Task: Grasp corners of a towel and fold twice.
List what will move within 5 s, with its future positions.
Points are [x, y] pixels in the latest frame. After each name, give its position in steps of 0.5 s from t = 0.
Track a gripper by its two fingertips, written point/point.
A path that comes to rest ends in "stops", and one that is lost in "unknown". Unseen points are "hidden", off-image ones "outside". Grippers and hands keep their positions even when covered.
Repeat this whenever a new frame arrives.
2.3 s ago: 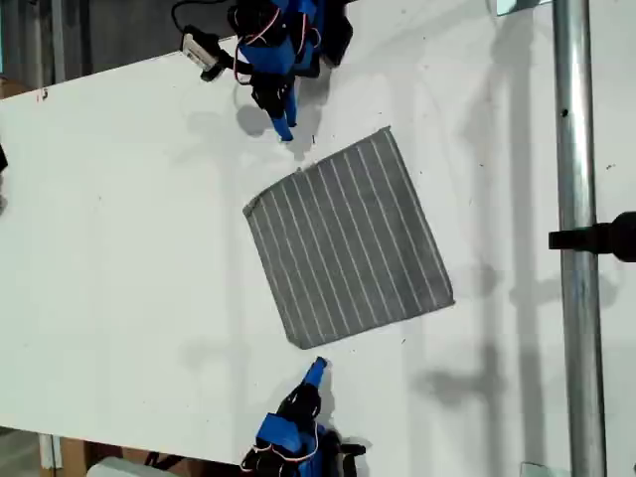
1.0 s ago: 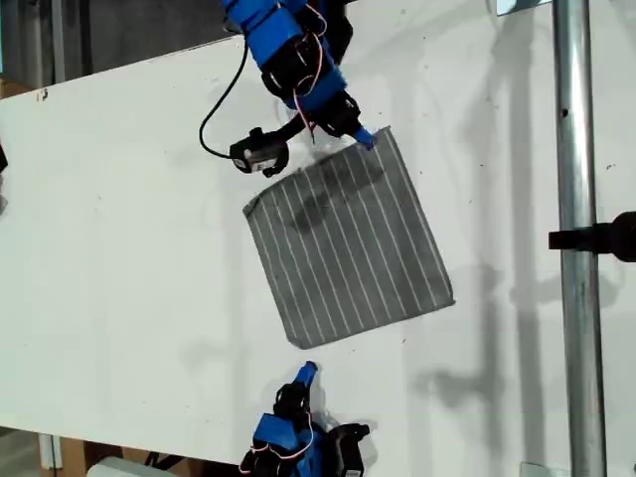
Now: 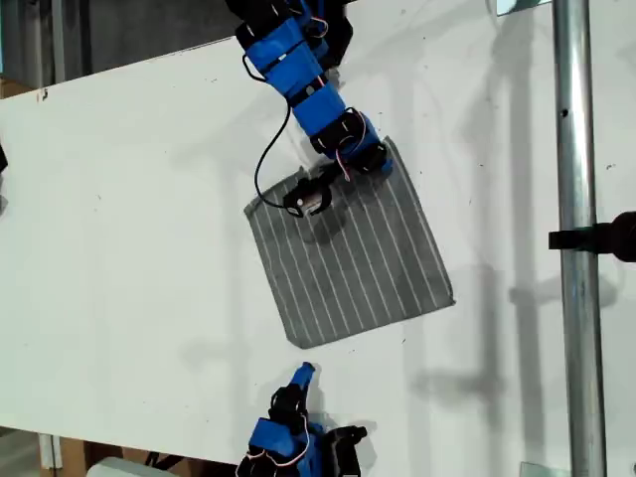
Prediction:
gray striped towel: [348, 243] [348, 243] [348, 243] [348, 242] [349, 242] [346, 243] [326, 253] [329, 251] [334, 247] [334, 248] [330, 251]
robot's left gripper: [309, 366]/[309, 366] [330, 340]/[333, 336] [373, 318]/[397, 299] [402, 302]/[427, 286] [419, 305]/[439, 290] [412, 309]/[412, 309] [389, 330]/[389, 329] [389, 332]/[405, 318] [403, 320]/[425, 303] [403, 310]/[424, 294] [396, 314]/[402, 308]
robot's right gripper: [366, 152]/[361, 147] [366, 153]/[365, 152] [366, 153]/[365, 152] [366, 153]/[365, 152] [365, 153]/[365, 153] [365, 153]/[365, 153] [359, 159]/[358, 158] [356, 157]/[356, 157] [357, 160]/[357, 160] [359, 172]/[359, 172] [358, 174]/[358, 174]

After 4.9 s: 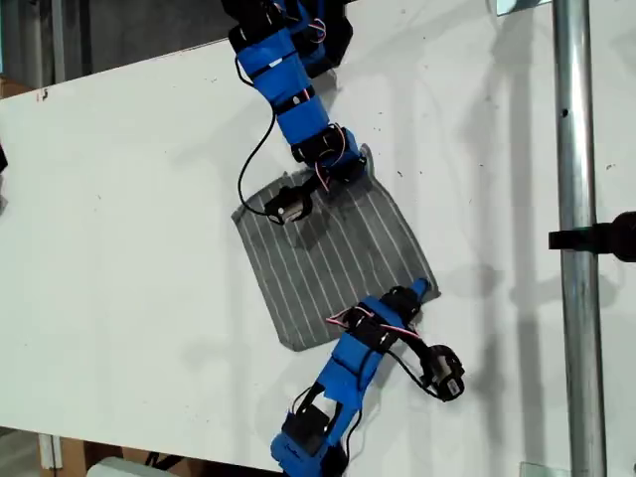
gray striped towel: [334, 249] [320, 256] [331, 262] [306, 263] [272, 266] [284, 268] [283, 269] [283, 269] [284, 263] [290, 214] [292, 200]
robot's left gripper: [403, 305]/[418, 290] [386, 332]/[387, 331] [382, 350]/[382, 349] [306, 344]/[307, 344] [272, 351]/[272, 350] [295, 348]/[296, 346] [283, 376]/[287, 359] [302, 389]/[302, 385] [305, 391]/[305, 388] stops
robot's right gripper: [358, 173]/[358, 173] [357, 175]/[357, 175] [369, 172]/[369, 172] [291, 200]/[291, 200] [243, 209]/[243, 209] [275, 201]/[275, 201] [257, 170]/[248, 144] [258, 161]/[261, 132] [274, 210]/[278, 185] [271, 135]/[271, 134] [270, 215]/[270, 214]

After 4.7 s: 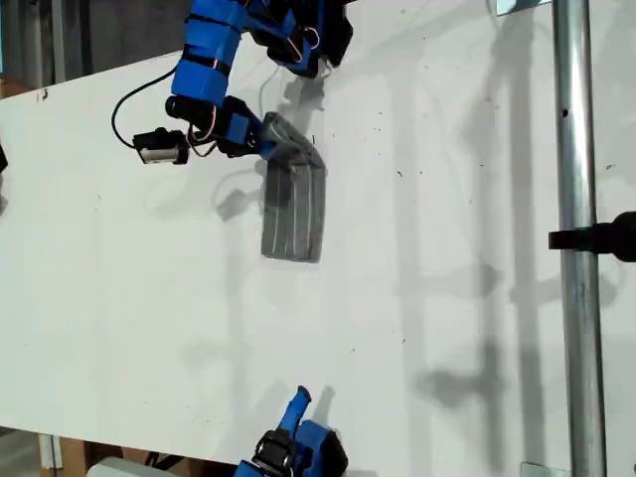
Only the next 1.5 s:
gray striped towel: [292, 191] [292, 208] [292, 218] [292, 218]
robot's left gripper: [306, 392]/[307, 390] [308, 392]/[309, 390] [312, 387]/[313, 385] [318, 361]/[318, 357]
robot's right gripper: [267, 154]/[267, 154] [274, 227]/[273, 222] [223, 167]/[225, 159] [284, 128]/[284, 128]

